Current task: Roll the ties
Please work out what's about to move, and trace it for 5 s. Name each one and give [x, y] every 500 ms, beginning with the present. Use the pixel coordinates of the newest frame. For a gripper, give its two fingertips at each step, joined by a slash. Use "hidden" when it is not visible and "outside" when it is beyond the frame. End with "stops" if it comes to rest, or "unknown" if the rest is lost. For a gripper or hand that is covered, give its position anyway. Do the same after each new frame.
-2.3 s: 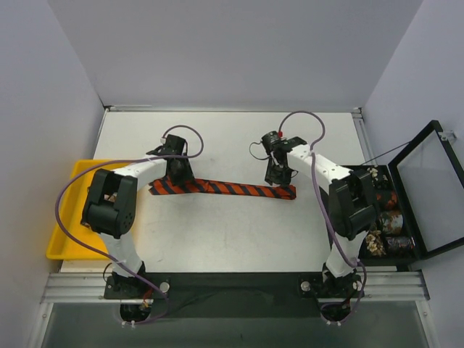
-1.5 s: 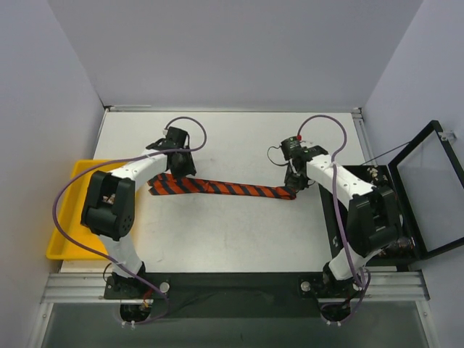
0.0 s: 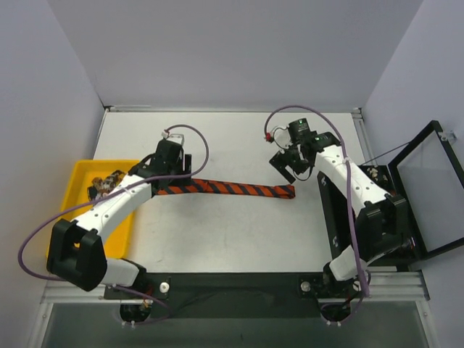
left gripper: [173, 183]/[188, 183] [167, 188]/[183, 188] [164, 189]/[180, 188] [164, 189]/[180, 188] [164, 189]/[180, 188] [167, 189]/[184, 188] [178, 192]/[196, 189] [175, 194]/[194, 189] [162, 196]/[181, 188] [154, 194]/[170, 187] [156, 188]/[167, 184]
right gripper: [274, 163]/[291, 181] [268, 184]/[289, 195] [264, 193]/[287, 201] [265, 192]/[288, 197] [266, 192]/[290, 196] [264, 180]/[287, 189] [274, 172]/[287, 192] [280, 175]/[288, 199] [280, 177]/[286, 202] stops

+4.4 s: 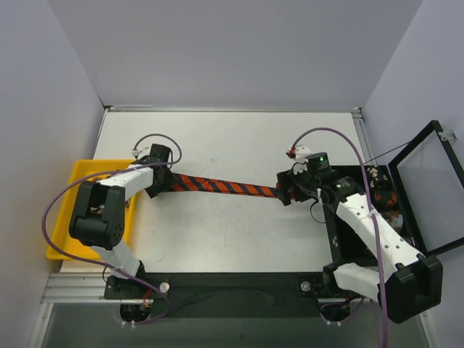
left gripper: [153, 196]/[172, 188] [156, 189]/[167, 185] [157, 184]/[167, 181] [163, 176]/[172, 173] [166, 172]/[177, 169] [181, 172]/[196, 169] [229, 169]/[246, 169] [262, 184]/[279, 185] [263, 187]/[277, 187] stops
right gripper: [280, 178]/[285, 204] [279, 178]/[285, 204] [278, 178]/[284, 204] [278, 178]/[284, 204] [279, 178]/[284, 204] [286, 172]/[288, 199] [305, 162]/[298, 189] [313, 165]/[301, 190] [311, 163]/[298, 187] [305, 171]/[296, 191] [301, 178]/[294, 194]

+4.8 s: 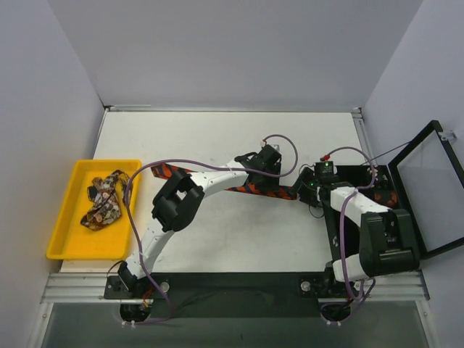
orange and navy striped tie: [221, 183] [221, 183] [221, 183] [228, 182] [233, 182] [237, 181] stops
left gripper: [262, 189]/[276, 190] [262, 189]/[276, 190] [262, 190]/[276, 191] [209, 172]/[227, 169] [196, 179]/[215, 175] [184, 187]/[204, 182] [179, 189]/[199, 183] [176, 189]/[197, 183] stops
right gripper: [302, 176]/[294, 194] [299, 183]/[294, 194] [299, 186]/[296, 194] [299, 182]/[305, 186] [294, 180]/[299, 185] [288, 178]/[292, 184] [283, 180]/[285, 187] [278, 184]/[279, 191] [275, 184]/[274, 192] [274, 182]/[271, 191] [276, 181]/[270, 189]

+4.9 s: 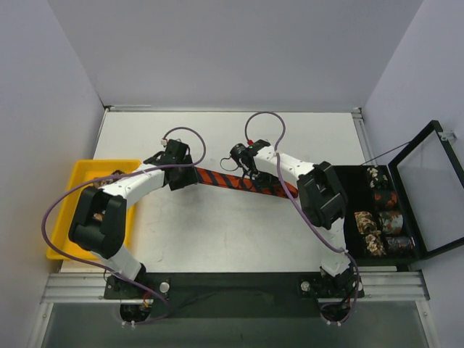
left gripper: [175, 189]/[196, 183] [183, 169]/[202, 163] [186, 172]/[203, 168] [185, 173]/[203, 168] [185, 173]/[202, 168] [185, 173]/[202, 168] [185, 173]/[202, 168] [184, 173]/[202, 169] [182, 172]/[201, 167] [171, 179]/[190, 176] [164, 193]/[181, 191]
right gripper: [276, 181]/[270, 189] [276, 182]/[270, 191] [277, 184]/[273, 193] [281, 185]/[276, 193] [285, 182]/[275, 190] [293, 178]/[278, 184] [300, 176]/[287, 180] [297, 173]/[285, 178] [285, 164]/[288, 178] [271, 177]/[293, 196] [269, 184]/[292, 200]

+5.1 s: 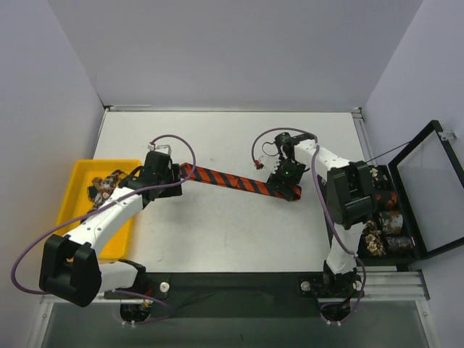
left gripper: [162, 196]/[180, 194] [162, 196]/[180, 194] [162, 196]/[180, 194] [179, 189]/[197, 187] [240, 186]/[257, 185] [267, 187]/[284, 188] [271, 189]/[285, 190] [271, 191]/[284, 191] [271, 191]/[283, 191] [270, 191]/[283, 191] [265, 191]/[281, 191]
right gripper: [269, 185]/[291, 200] [267, 188]/[288, 202] [268, 189]/[291, 199] [265, 174]/[287, 189] [293, 167]/[295, 192] [309, 163]/[298, 189] [308, 166]/[296, 189] [305, 171]/[295, 192] [302, 177]/[294, 192] [300, 182]/[295, 193] [298, 186]/[300, 194]

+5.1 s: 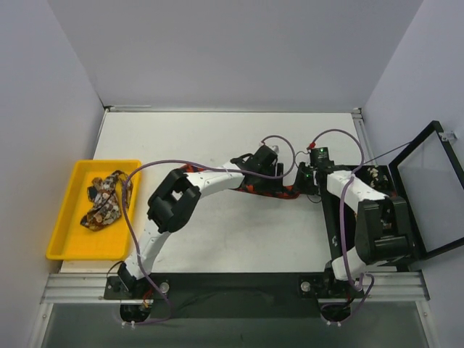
left gripper: [263, 191]/[280, 191] [215, 176]/[234, 173] [187, 184]/[208, 179] [168, 192]/[190, 184] [159, 198]/[182, 189] [159, 198]/[182, 190] [159, 198]/[182, 189] [159, 198]/[182, 189] [165, 196]/[188, 188] [175, 192]/[198, 186] [182, 187]/[203, 182]
right gripper: [297, 188]/[302, 194] [298, 185]/[303, 189] [297, 180]/[296, 187] [284, 179]/[283, 187] [276, 182]/[274, 189] [278, 181]/[274, 189] [281, 179]/[271, 188] [278, 174]/[266, 182] [286, 171]/[273, 177] [291, 169]/[286, 175] [273, 164]/[290, 179]

